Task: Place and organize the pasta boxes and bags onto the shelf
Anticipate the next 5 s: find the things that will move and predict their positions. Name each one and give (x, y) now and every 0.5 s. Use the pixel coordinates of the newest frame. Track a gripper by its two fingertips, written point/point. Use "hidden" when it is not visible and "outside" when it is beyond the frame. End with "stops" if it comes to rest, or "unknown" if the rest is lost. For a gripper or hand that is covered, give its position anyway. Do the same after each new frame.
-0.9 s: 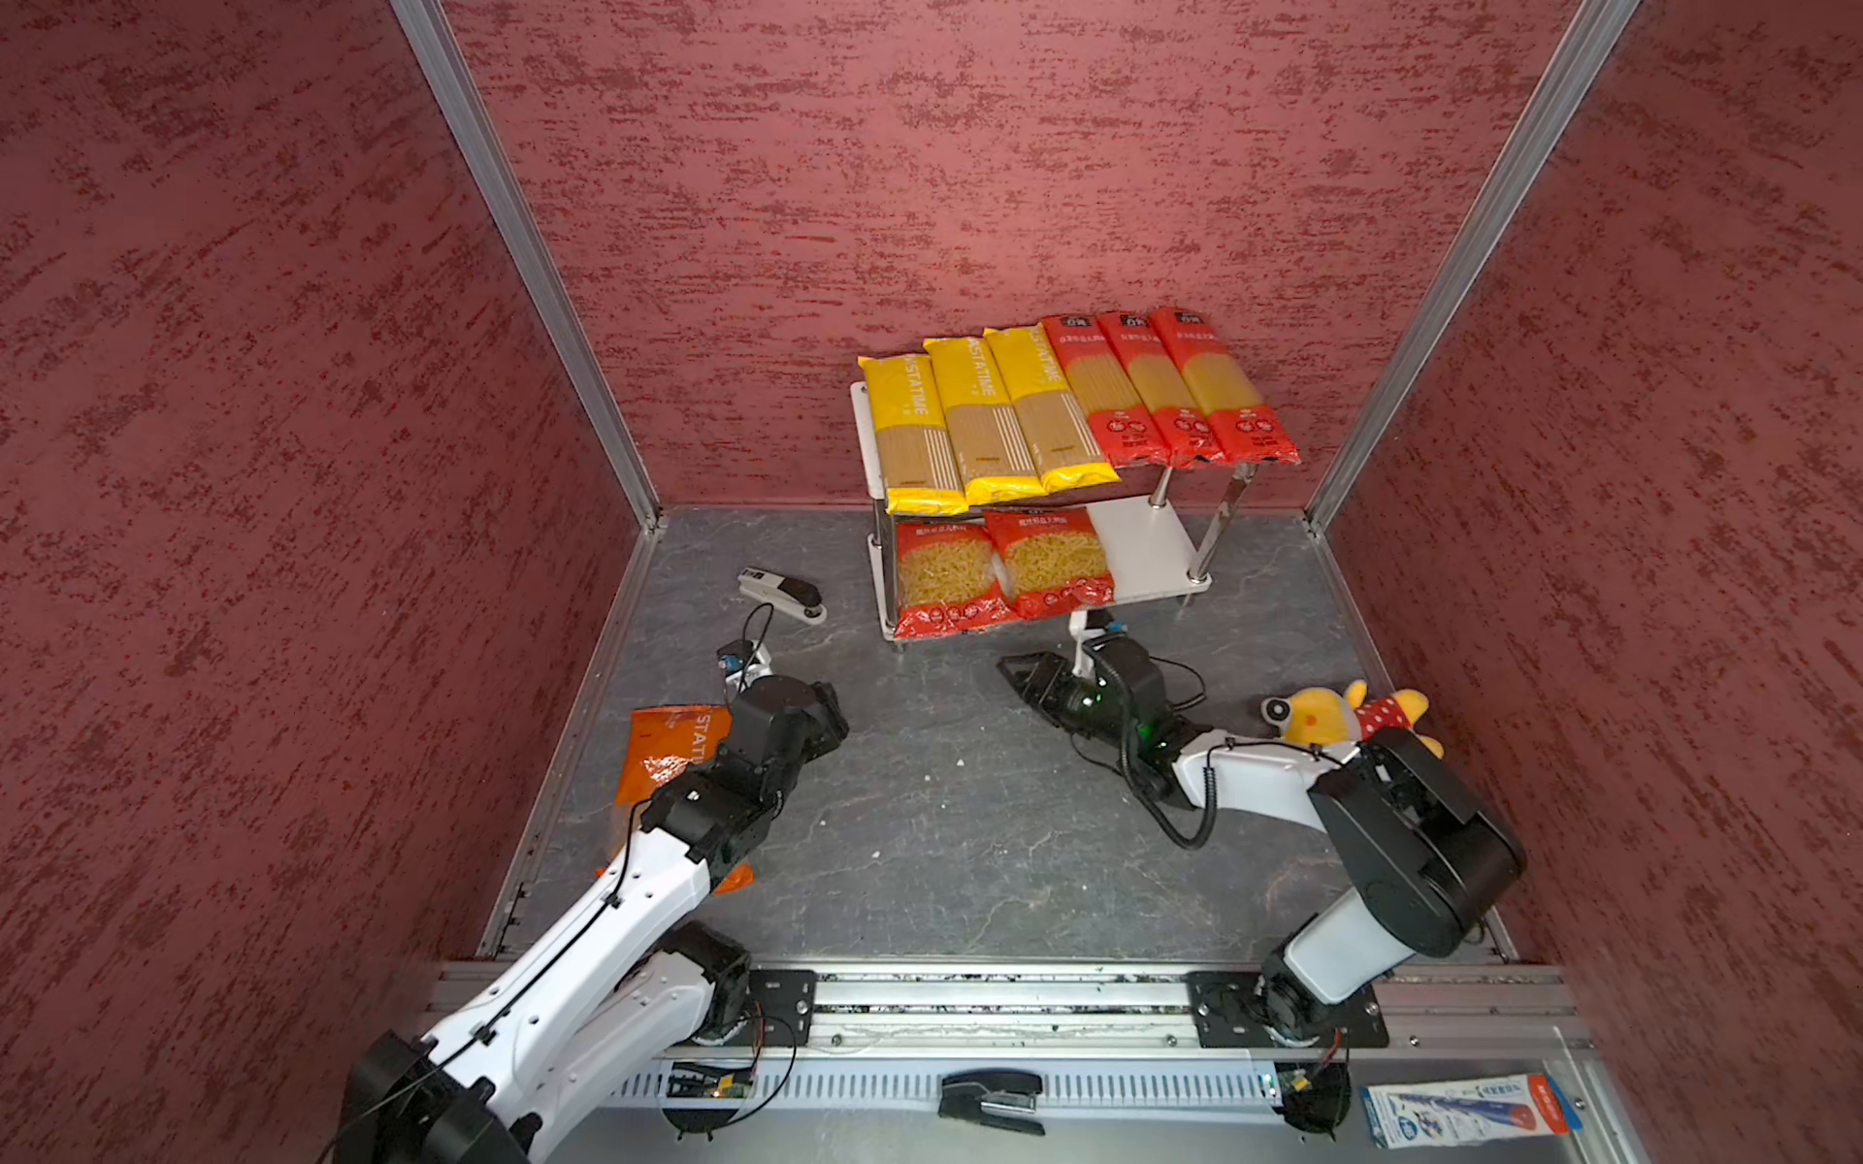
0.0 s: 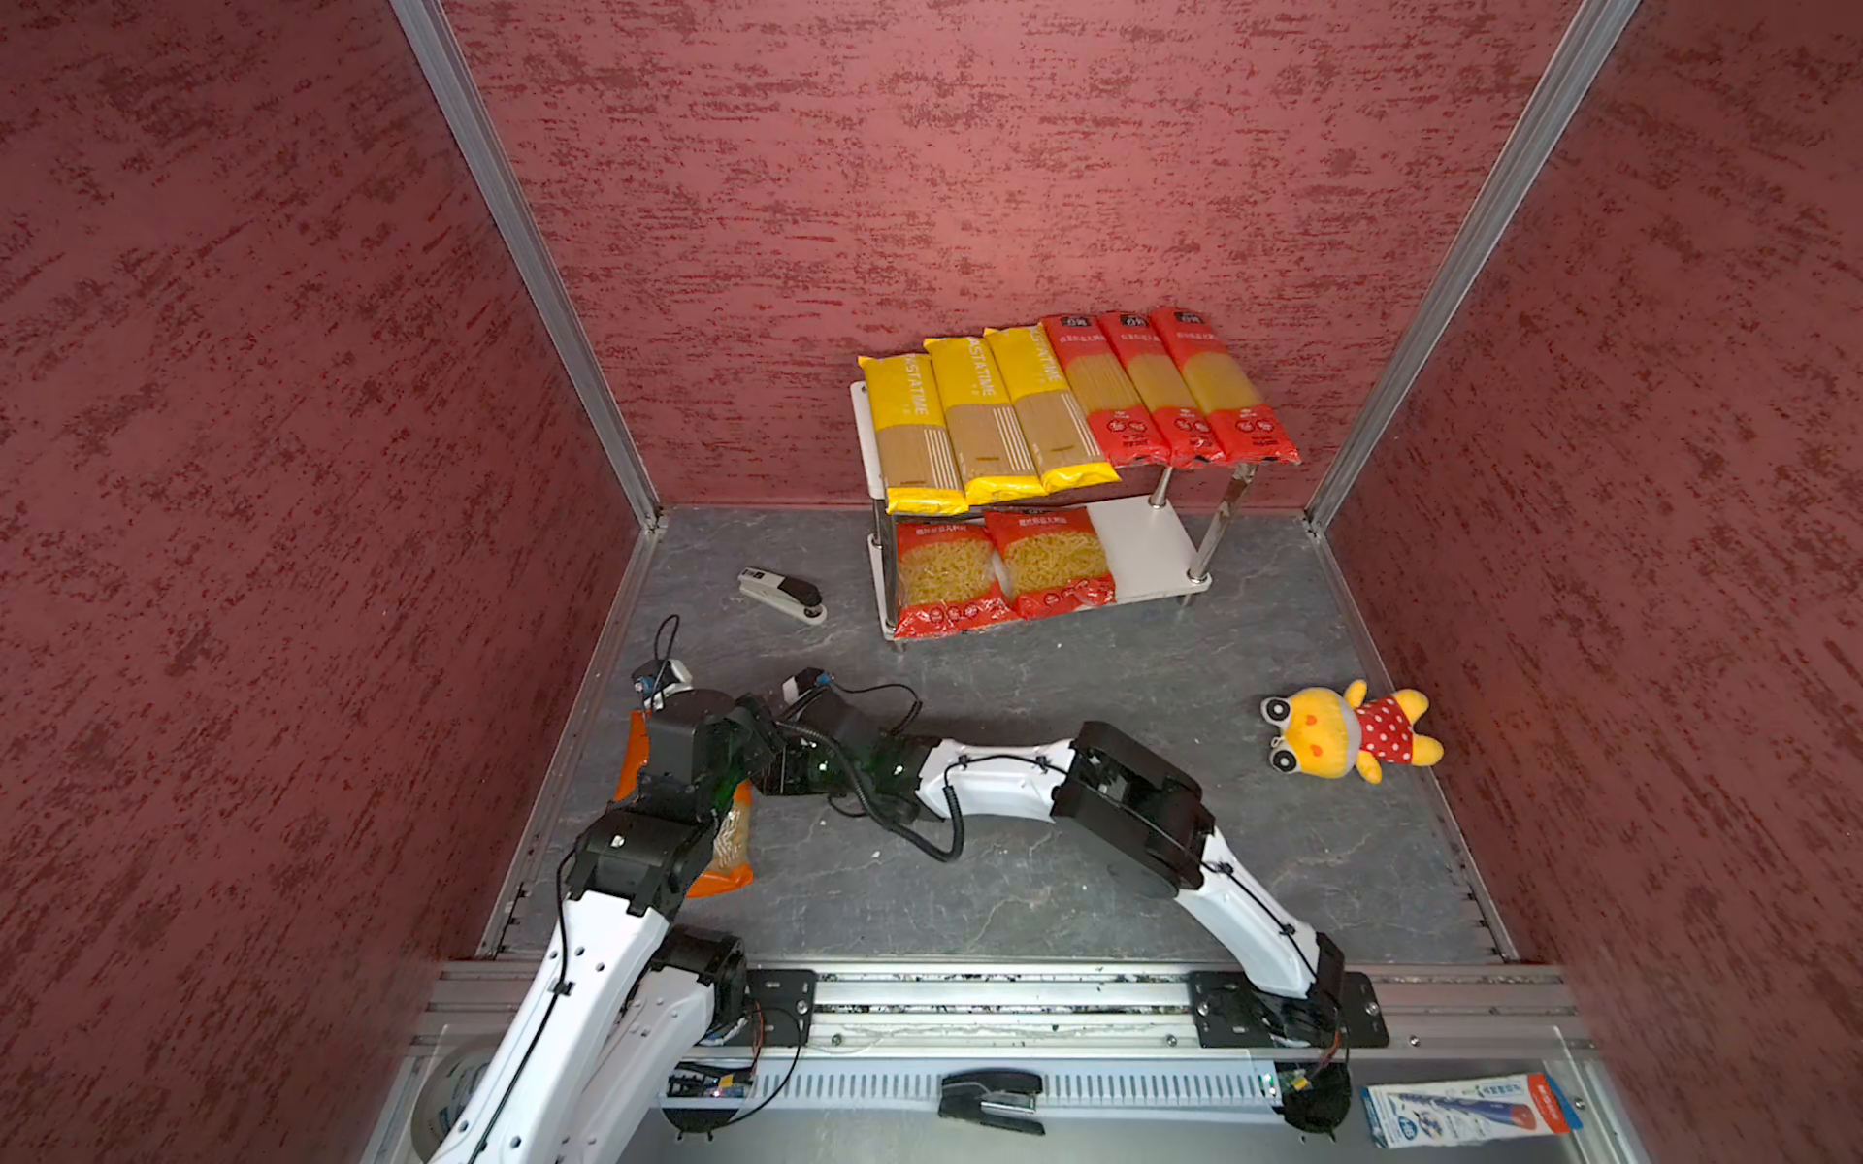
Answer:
orange pasta bag: (681, 800) (706, 803) (731, 806) (852, 787) (949, 771) (954, 771) (975, 768) (975, 765) (975, 761) (1020, 731) (1076, 695)
robot's left gripper: (712, 735)/(762, 703) (710, 738)/(761, 707) (706, 729)/(758, 700) (776, 719)/(829, 701) (857, 754)/(905, 743) (873, 771)/(914, 758) (931, 784)/(969, 778) (900, 766)/(938, 754) (930, 779)/(956, 772) (959, 768)/(975, 765) (1021, 754)/(1025, 754)
robot's right gripper: (746, 758)/(778, 759) (732, 772)/(751, 773) (764, 773)/(768, 773) (935, 747)/(938, 747) (994, 749)/(1017, 747) (1000, 764)/(1028, 775) (999, 745)/(1029, 754) (1019, 744)/(1058, 751) (984, 766)/(1007, 768) (1003, 759)/(1009, 759) (1057, 741)/(1062, 741)

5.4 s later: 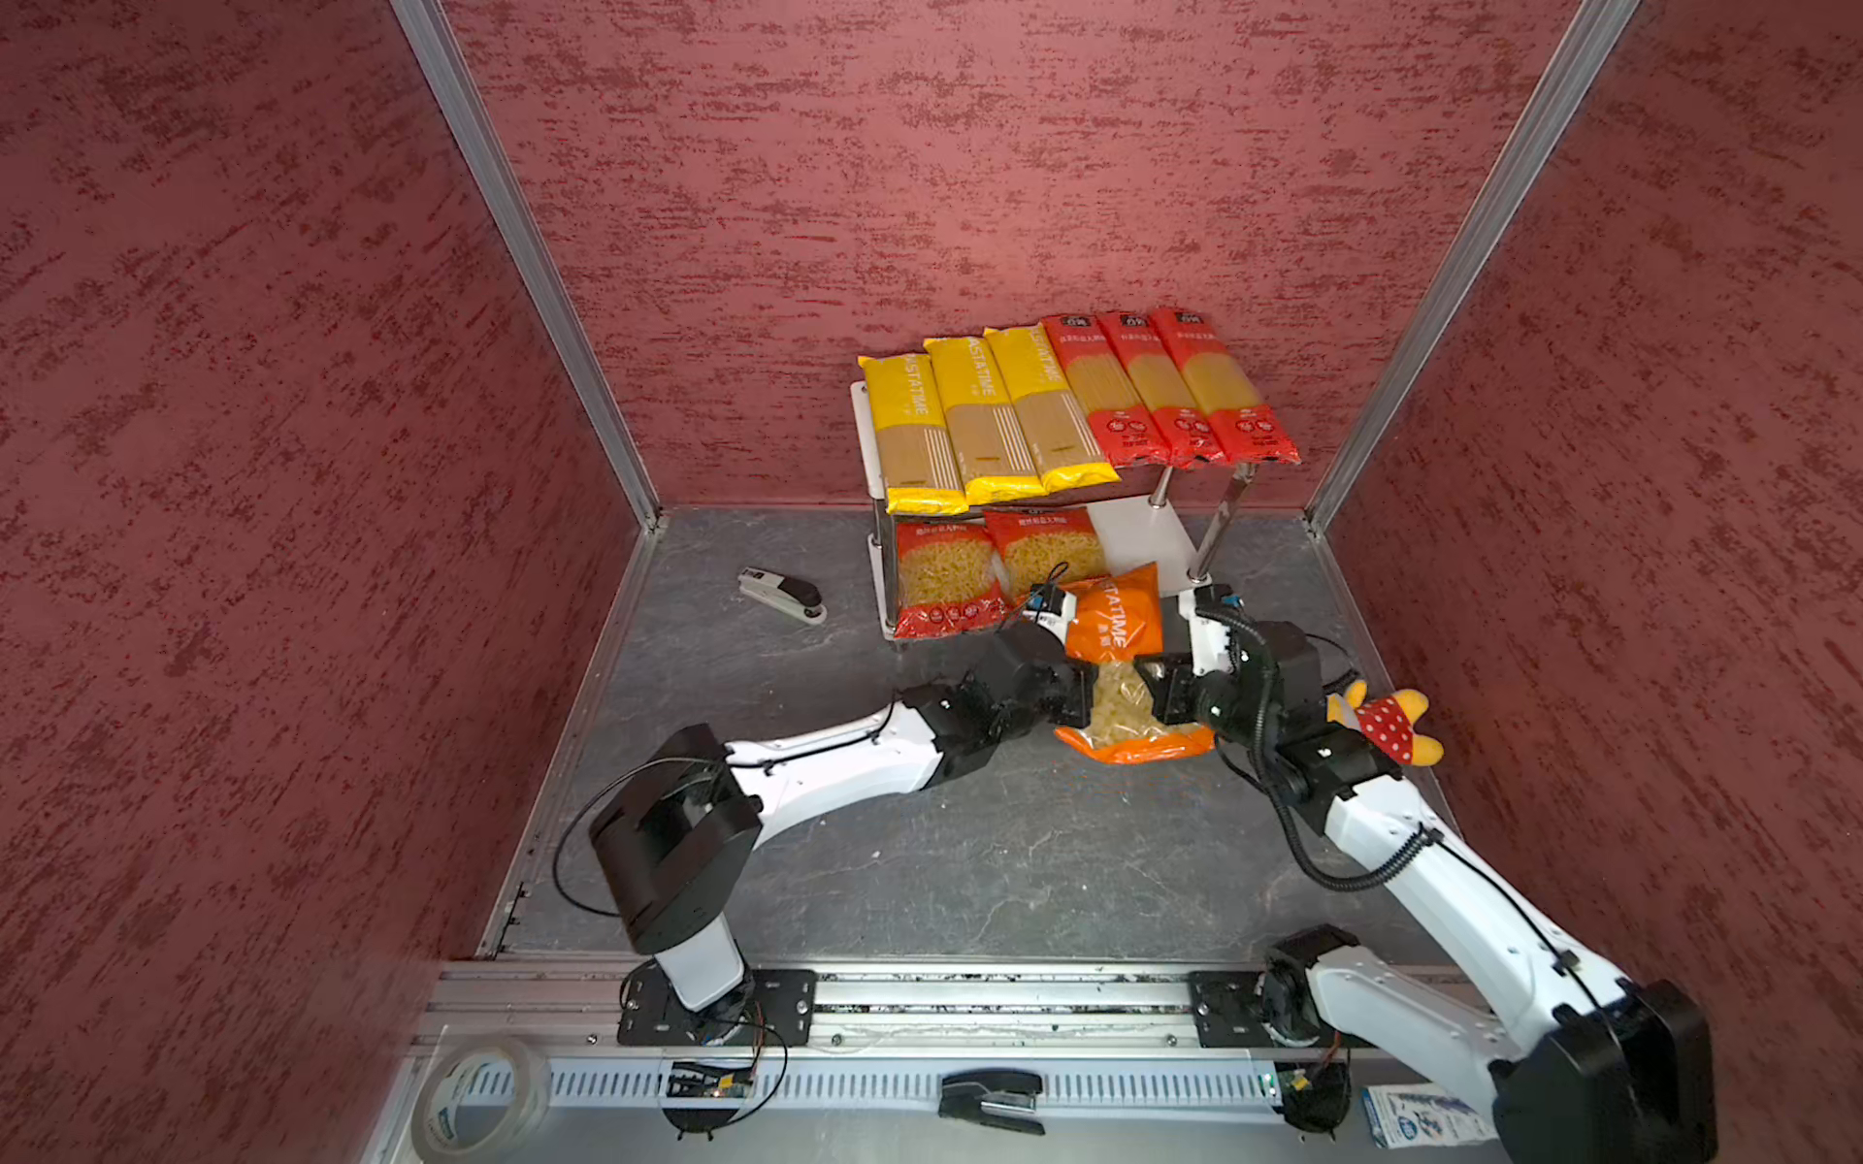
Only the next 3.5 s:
orange pasta bag: (1121, 666) (1137, 583) (1148, 552) stops
robot's left gripper: (1094, 672)/(1097, 672) (1130, 576)/(1133, 577) (1134, 544)/(1135, 544) (1135, 531)/(1135, 531) (1105, 539)/(1144, 545) (1071, 654)/(1120, 686) (763, 661)/(822, 663) (732, 658)/(791, 657)
robot's right gripper: (1132, 663)/(1137, 663) (1161, 562)/(1166, 562) (1148, 535)/(1182, 533) (1179, 542)/(1219, 548) (1164, 607)/(1194, 618) (1244, 604)/(1281, 620) (1274, 669)/(1321, 689) (1250, 666)/(1304, 683)

